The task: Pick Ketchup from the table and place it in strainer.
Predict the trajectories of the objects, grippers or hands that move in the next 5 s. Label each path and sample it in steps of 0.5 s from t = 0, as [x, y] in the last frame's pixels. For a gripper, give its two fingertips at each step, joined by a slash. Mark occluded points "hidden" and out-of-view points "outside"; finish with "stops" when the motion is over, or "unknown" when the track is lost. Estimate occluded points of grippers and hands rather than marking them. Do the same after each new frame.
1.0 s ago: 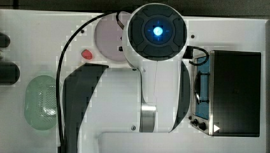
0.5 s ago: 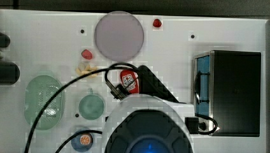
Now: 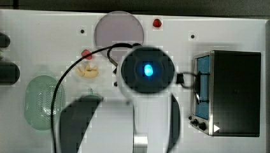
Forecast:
red ketchup bottle: hidden [130, 84] [130, 84] [130, 84] [130, 82] [129, 76] [128, 71] [119, 69] [88, 78] [58, 86] [35, 93]
gripper: [146, 96]/[125, 78] [146, 89]/[125, 84] [143, 82]/[123, 83] [142, 84]/[124, 87] [137, 90]/[121, 93] [137, 87]/[125, 89] [142, 89]/[127, 91] [131, 75]/[112, 75] [82, 92]/[64, 93] [47, 103]/[31, 104] [41, 103]/[25, 102]

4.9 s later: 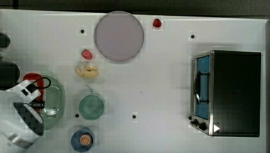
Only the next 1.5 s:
gripper: [40, 103]/[24, 103] [49, 104]/[29, 102] [51, 100]/[29, 97] [79, 85]/[56, 75]

